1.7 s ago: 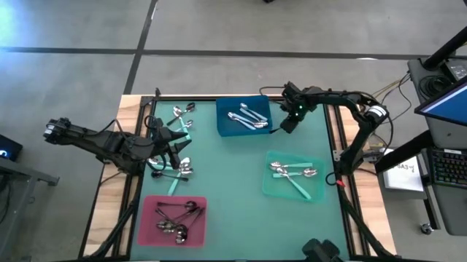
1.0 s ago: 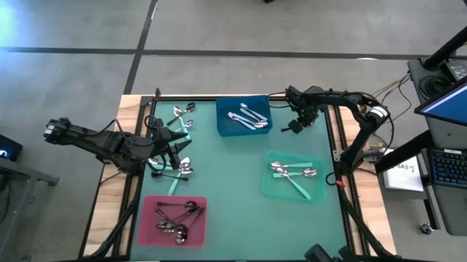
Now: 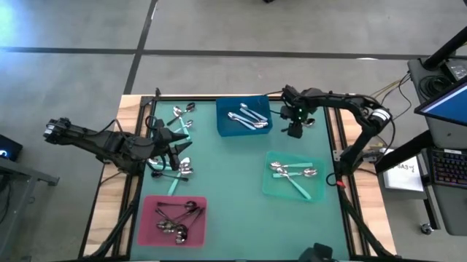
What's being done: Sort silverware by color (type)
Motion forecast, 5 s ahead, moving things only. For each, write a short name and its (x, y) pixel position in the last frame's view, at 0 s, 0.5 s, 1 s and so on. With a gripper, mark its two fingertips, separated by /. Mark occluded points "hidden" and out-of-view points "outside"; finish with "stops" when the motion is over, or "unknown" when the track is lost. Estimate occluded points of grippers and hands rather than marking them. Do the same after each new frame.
black spoon: (298, 125) (299, 127) (296, 127) (285, 126) (255, 126) (241, 137) (237, 145) (236, 147) (232, 154) (228, 162) hidden
robot's left gripper: (189, 136)/(191, 141) (189, 136)/(191, 141) (189, 136)/(192, 142) (198, 142)/(201, 147) (211, 138)/(215, 143) (223, 137)/(228, 142) (225, 139)/(230, 144) (230, 143)/(230, 143) (229, 143)/(229, 143) (230, 167)/(230, 167) (187, 188)/(187, 188)
robot's right gripper: (292, 129)/(294, 122) (293, 133)/(294, 129) (294, 134)/(294, 134) (282, 124)/(282, 124) (254, 120)/(254, 120) (234, 136)/(234, 136) (231, 144)/(231, 144) (231, 147)/(231, 146) (240, 149)/(240, 144) (261, 150)/(261, 146) (266, 158)/(267, 155)

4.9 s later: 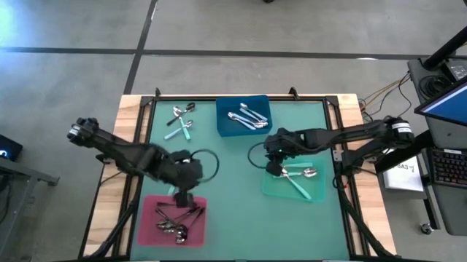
green-handled spoon: (179, 175) (179, 175) (179, 175) (179, 175) (179, 175) (179, 175) (179, 175) (179, 175) (179, 175) (181, 171) (186, 151)
robot's left gripper: (199, 184)/(199, 184) (180, 206)/(180, 206) (184, 201)/(185, 206) (177, 176)/(180, 182) (170, 171)/(171, 176) (175, 172)/(178, 177) (180, 173)/(184, 177) (178, 174)/(182, 177) (175, 174)/(179, 177) (179, 175)/(180, 175) (184, 151)/(185, 151)

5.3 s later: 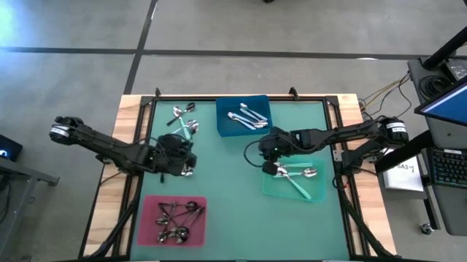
green-handled spoon: (190, 141) (205, 130) (215, 130) (228, 128) (231, 128) (235, 129) (236, 131) (251, 133) hidden hidden (283, 167)
robot's left gripper: (191, 143)/(192, 143) (207, 133)/(208, 134) (218, 132)/(218, 133) (230, 132)/(231, 133) (232, 132)/(232, 133) (237, 132)/(238, 133) (237, 132)/(239, 134) (217, 140)/(220, 144) (182, 159)/(185, 163) (183, 145)/(187, 148) (175, 130)/(179, 132)
robot's right gripper: (260, 155)/(261, 152) (236, 147)/(237, 143) (234, 147)/(235, 138) (234, 146)/(235, 137) (233, 144)/(234, 135) (232, 142)/(233, 134) (233, 137)/(234, 135) (246, 131)/(246, 130) (269, 148)/(270, 146) (278, 156)/(280, 152) (277, 158)/(280, 151)

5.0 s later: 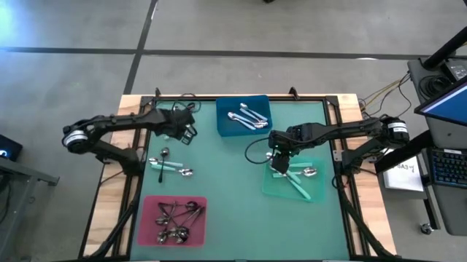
green-handled spoon: (283, 167) (291, 169) stops
blue-handled spoon: (180, 130) (180, 130) (180, 130) (185, 128) hidden (234, 124) (238, 124) (243, 117) (249, 108) (252, 107) (252, 111)
robot's left gripper: (175, 130)/(179, 132) (176, 131)/(179, 134) (177, 132)/(180, 135) (179, 129)/(179, 130) (210, 119)/(210, 120) (233, 122)/(234, 122) (241, 125)/(241, 126) (241, 126)/(241, 127) (238, 124)/(239, 128) (219, 121)/(221, 123) (186, 118)/(189, 120)
robot's right gripper: (277, 158)/(280, 151) (277, 158)/(280, 151) (277, 158)/(280, 151) (277, 157)/(280, 151) (244, 146)/(246, 141) (236, 143)/(239, 135) (234, 137)/(237, 128) (235, 131)/(235, 130) (244, 114)/(245, 112) (254, 117)/(255, 116) (252, 118)/(257, 111)

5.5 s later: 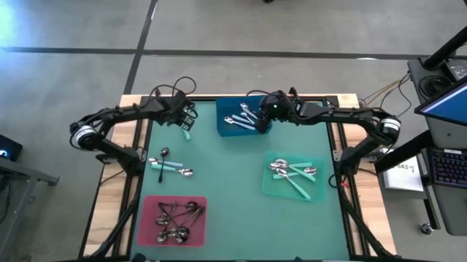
black spoon: (182, 113) (182, 113) (182, 113) (185, 116) (190, 116) (202, 121) hidden hidden hidden (181, 207) (178, 206)
robot's left gripper: (177, 116)/(181, 118) (173, 119)/(176, 121) (175, 121)/(178, 123) (177, 125)/(177, 126) (181, 122)/(181, 122) (194, 136)/(194, 136) (181, 190)/(181, 190) (165, 212)/(165, 212) (166, 212)/(166, 212) (174, 204)/(174, 204) (177, 206)/(177, 206)

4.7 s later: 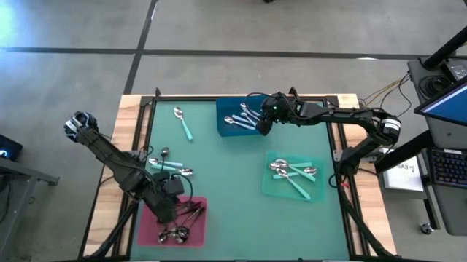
green-handled spoon: (174, 170) (174, 170) (174, 170) (174, 170) (174, 170) (174, 170) (180, 165) (192, 156) (206, 147) (220, 146) (227, 143)
black spoon: (163, 164) (163, 164) (163, 164) (163, 164) (163, 164) (163, 164) (168, 163) (174, 161) (176, 164) stops
robot's left gripper: (178, 201)/(178, 201) (177, 203)/(178, 206) (178, 180)/(182, 186) (171, 169)/(175, 174) (170, 164)/(174, 169) (172, 168)/(175, 174) (176, 172)/(176, 172) (193, 157)/(193, 158) (207, 145)/(207, 146) (222, 144)/(223, 144) (228, 138)/(228, 139)

